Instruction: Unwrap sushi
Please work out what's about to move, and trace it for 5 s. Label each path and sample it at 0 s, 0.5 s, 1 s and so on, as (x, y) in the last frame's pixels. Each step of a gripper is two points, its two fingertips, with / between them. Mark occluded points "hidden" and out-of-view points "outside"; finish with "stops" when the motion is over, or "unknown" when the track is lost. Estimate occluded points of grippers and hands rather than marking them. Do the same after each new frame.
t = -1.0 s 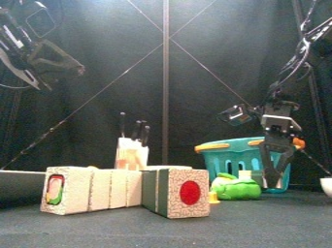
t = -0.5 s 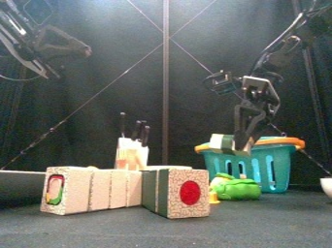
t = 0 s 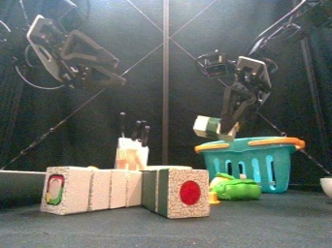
white and yellow toy sushi: (216, 128) (207, 126) (198, 125) (192, 124) (189, 124) stops
green seaweed band: (213, 128) (205, 126) (196, 124) (190, 123) (187, 123) (185, 123) (185, 123) (185, 124) (184, 123) (183, 122) (182, 120)
left gripper: (118, 62)/(125, 82) (145, 79)/(148, 97) (173, 96)/(171, 113) (187, 106)/(182, 122) (191, 112)/(184, 125) (193, 118)/(185, 128) (192, 121)/(186, 127) (192, 122)/(186, 127) (191, 121)/(185, 126) (190, 120)/(184, 125) (189, 119)/(183, 124)
right gripper: (224, 135)/(227, 130) (216, 134)/(219, 129) (207, 132)/(210, 128) (201, 132)/(205, 127) (199, 133)/(202, 128) stops

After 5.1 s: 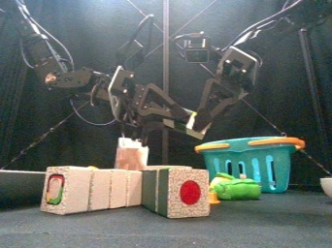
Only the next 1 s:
white and yellow toy sushi: (188, 123) (190, 125) (202, 136)
green seaweed band: (182, 120) (179, 120) (174, 120)
left gripper: (189, 119)/(183, 124) (185, 119)/(180, 124) (179, 118)/(174, 124)
right gripper: (197, 132)/(200, 127) (199, 134)/(202, 129) (212, 146)/(215, 141)

